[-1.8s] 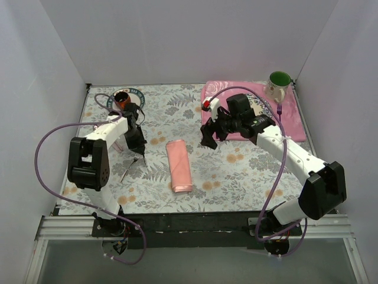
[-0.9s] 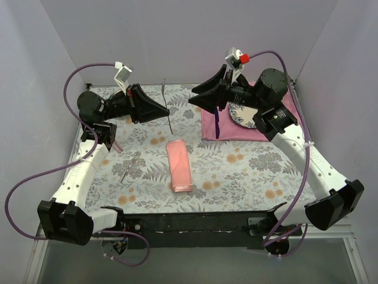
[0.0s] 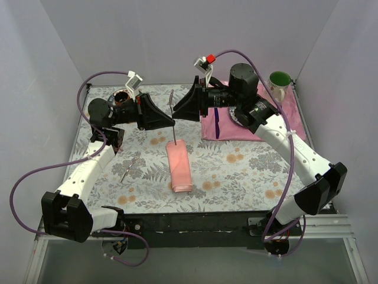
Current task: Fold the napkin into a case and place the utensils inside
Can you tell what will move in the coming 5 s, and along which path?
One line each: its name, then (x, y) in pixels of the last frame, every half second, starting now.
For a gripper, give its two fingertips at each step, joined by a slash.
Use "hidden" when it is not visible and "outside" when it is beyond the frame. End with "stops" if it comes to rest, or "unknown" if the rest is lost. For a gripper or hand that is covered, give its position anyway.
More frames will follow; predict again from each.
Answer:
folded salmon-pink napkin: (179, 166) (179, 166) (179, 166) (179, 166) (179, 166) (179, 166) (179, 166) (179, 166) (180, 170) (182, 174) (182, 175)
silver spoon: (173, 117) (174, 117) (174, 118) (180, 109) (177, 131) (174, 140) (176, 142) (177, 143) (178, 149) (179, 153) (179, 154)
robot's left gripper: (175, 122)/(175, 122) (176, 122)/(176, 123) (176, 123)/(176, 123) (144, 104)/(155, 101) (132, 111)/(148, 107) (131, 115)/(147, 110) (131, 117)/(148, 113) (132, 121)/(148, 116) (132, 124)/(148, 119) (130, 126)/(145, 120) (138, 128)/(149, 124)
robot's right gripper: (171, 114)/(173, 108) (168, 115)/(169, 111) (170, 112)/(170, 112) (177, 104)/(177, 104) (177, 131)/(177, 131) (172, 135)/(172, 135) (175, 135)/(175, 135) (175, 137)/(175, 137) (177, 144)/(177, 144) (180, 150)/(180, 150) (178, 149)/(184, 148)

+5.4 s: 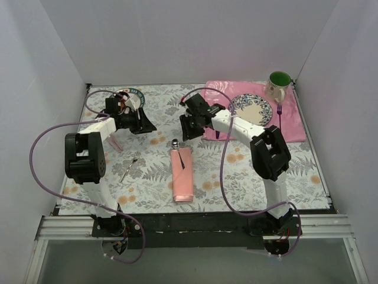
silver spoon: (179, 154) (179, 154) (179, 154) (179, 155) (181, 156) (182, 161) (184, 166) stops
robot's left gripper: (152, 130)/(157, 128) (169, 136)/(173, 135) (171, 140)/(174, 140) (174, 141)/(176, 141) (178, 142)/(178, 142) (180, 144)/(181, 144) (184, 152)/(185, 152) (183, 145)/(185, 147) (132, 129)/(138, 129) (128, 164)/(134, 164) (130, 164)/(134, 164)
robot's right gripper: (184, 140)/(189, 139) (192, 146)/(196, 145) (190, 152)/(194, 151) (190, 153)/(193, 152) (190, 152)/(191, 152) (190, 151)/(190, 151) (190, 151)/(190, 151) (187, 147)/(191, 147) (188, 136)/(196, 135) (190, 135)/(198, 133) (191, 137)/(200, 135)

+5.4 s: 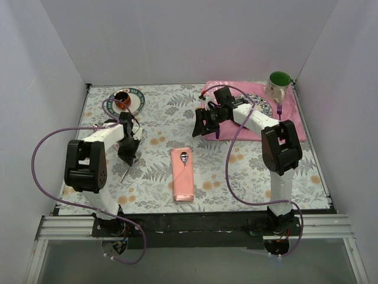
silver fork: (131, 167) (132, 166) (137, 161) (156, 139) (161, 130) (165, 124) (168, 121) (171, 119) (172, 119) (172, 121) (174, 123)
robot's left gripper: (131, 165)/(133, 165) (133, 164)/(136, 164) (137, 161)/(138, 162) (161, 129)/(163, 129) (164, 122)/(167, 122) (159, 133)/(160, 132) (167, 122)/(168, 121) (170, 115)/(171, 114) (172, 115)/(173, 115) (170, 119)/(172, 118) (171, 122)/(175, 120)
robot's right gripper: (193, 135)/(201, 134) (195, 134)/(204, 133) (196, 134)/(204, 133) (199, 131)/(208, 131) (203, 131)/(211, 130) (202, 132)/(210, 132) (188, 121)/(193, 121) (173, 128)/(178, 128) (171, 125)/(171, 125) (173, 130)/(173, 130) (176, 133)/(176, 133)

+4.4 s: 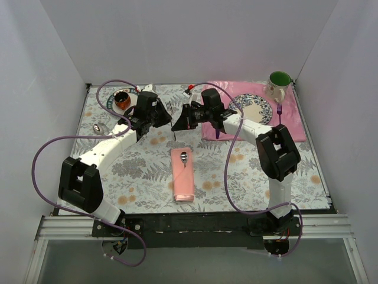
silver fork: (172, 121) (173, 123) (175, 125) (175, 127) (176, 130) (174, 138) (173, 144) (174, 148) (175, 153) (175, 157) (176, 162)
robot's left gripper: (170, 118)/(172, 117) (172, 120)/(175, 119) (172, 123)/(177, 122) (172, 127)/(177, 125) (174, 127)/(177, 126) (174, 128)/(176, 128) (172, 143)/(174, 142) (172, 146)/(174, 146) (174, 149)/(176, 148) (174, 160)/(175, 160) (177, 165)/(178, 165)
robot's right gripper: (172, 129)/(172, 129) (176, 132)/(176, 132) (176, 133)/(176, 133) (176, 134)/(176, 134) (178, 136)/(178, 136) (176, 137)/(180, 133) (191, 127)/(199, 122) (194, 129)/(203, 125) stops

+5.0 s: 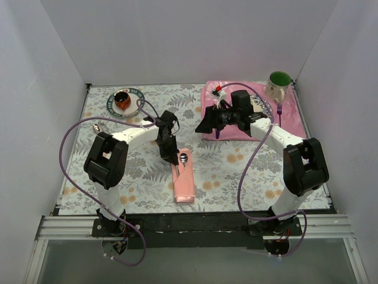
folded salmon-pink napkin: (183, 176) (183, 180) (182, 180) (182, 180) (182, 180) (182, 180) (182, 180) (182, 180) stops
silver fork: (176, 162) (177, 167) (177, 169) (177, 169) (177, 169) (177, 169) (177, 169) stops
robot's left gripper: (177, 165)/(178, 164) (176, 170)/(180, 168) (174, 147)/(179, 146) (169, 143)/(172, 146) (171, 151)/(173, 154) (172, 152)/(173, 155) (173, 152)/(174, 154) stops
robot's right gripper: (196, 130)/(204, 126) (196, 130)/(204, 126) (197, 129)/(205, 126) (197, 131)/(204, 128) (200, 139)/(206, 136) (199, 141)/(204, 140) stops

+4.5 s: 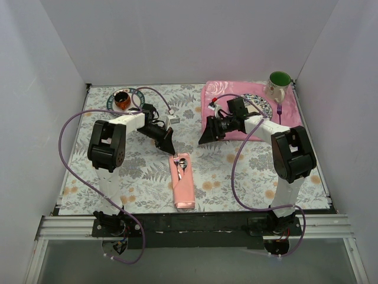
folded salmon-pink napkin: (182, 181) (182, 183) (182, 185) (182, 187) (182, 187) (182, 187) (182, 188) (182, 189) (182, 185) (182, 180) (182, 176)
silver fork: (178, 170) (178, 172) (178, 174) (178, 175) (178, 176) (178, 176) (178, 179) (178, 182) (179, 180) (180, 176) (180, 173)
robot's left gripper: (175, 153)/(175, 154) (176, 153)/(176, 154) (176, 158)/(176, 159) (175, 158)/(176, 159) (175, 159)/(176, 159) (176, 159)/(176, 159) (176, 164)/(177, 165) (177, 166)/(177, 166) (177, 169)/(177, 169) (177, 160)/(179, 163) (172, 133)/(175, 137)
robot's right gripper: (199, 142)/(203, 142) (199, 142)/(203, 142) (198, 144)/(201, 144) (187, 159)/(191, 159) (184, 159)/(187, 159) (185, 159)/(185, 159) (185, 160)/(185, 160) (185, 160)/(185, 160) (185, 160)/(185, 160) (185, 160)/(185, 160) (189, 147)/(189, 147)

